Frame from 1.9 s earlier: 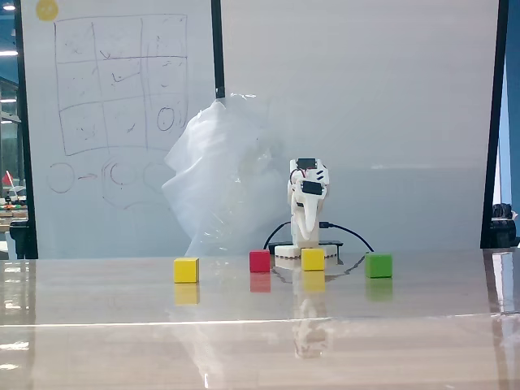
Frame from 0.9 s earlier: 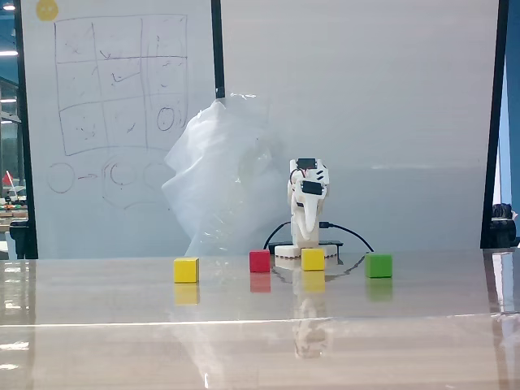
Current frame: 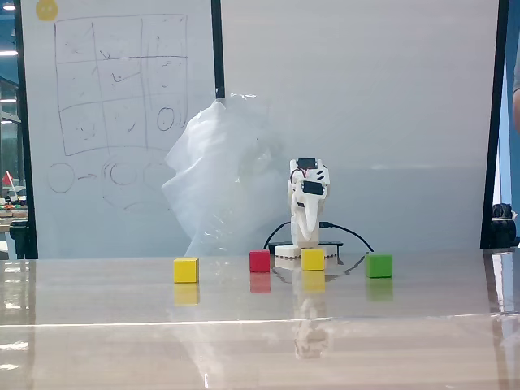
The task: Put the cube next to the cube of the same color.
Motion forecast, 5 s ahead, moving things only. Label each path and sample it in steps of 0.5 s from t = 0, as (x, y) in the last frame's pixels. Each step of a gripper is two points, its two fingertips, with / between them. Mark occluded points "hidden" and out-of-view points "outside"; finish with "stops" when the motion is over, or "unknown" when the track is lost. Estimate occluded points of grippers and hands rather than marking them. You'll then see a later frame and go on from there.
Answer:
yellow cube: (313, 259) (313, 259) (313, 259) (313, 259) (313, 259) (313, 259) (313, 259) (313, 259) (313, 259) (305, 232) (291, 188)
white robot gripper: (312, 232)/(310, 234) (312, 232)/(310, 234) (312, 233)/(310, 235) (309, 244)/(308, 245) (310, 230)/(309, 232) (316, 216)/(313, 218) (323, 217)/(316, 217) (320, 242)/(313, 239) (316, 263)/(312, 259) (307, 241)/(305, 238) (293, 193)/(292, 192)

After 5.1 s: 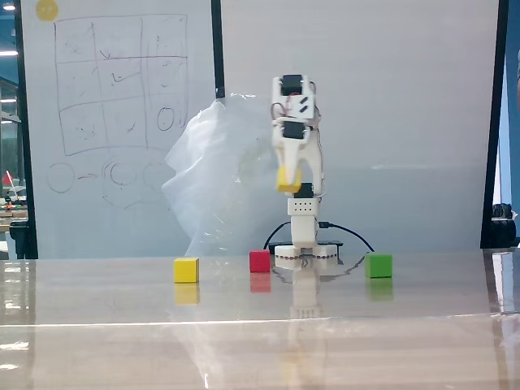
yellow cube: (288, 179) (244, 198) (219, 227) (214, 253) (213, 265) (212, 267) stops
white robot gripper: (290, 184)/(289, 183) (243, 203)/(246, 202) (216, 233)/(222, 231) (211, 262)/(217, 258) (211, 273)/(217, 269) (212, 272)/(218, 269) (212, 271)/(218, 269) (217, 223)/(224, 223) (255, 168)/(258, 169) (308, 184)/(308, 188) (304, 236)/(304, 237)

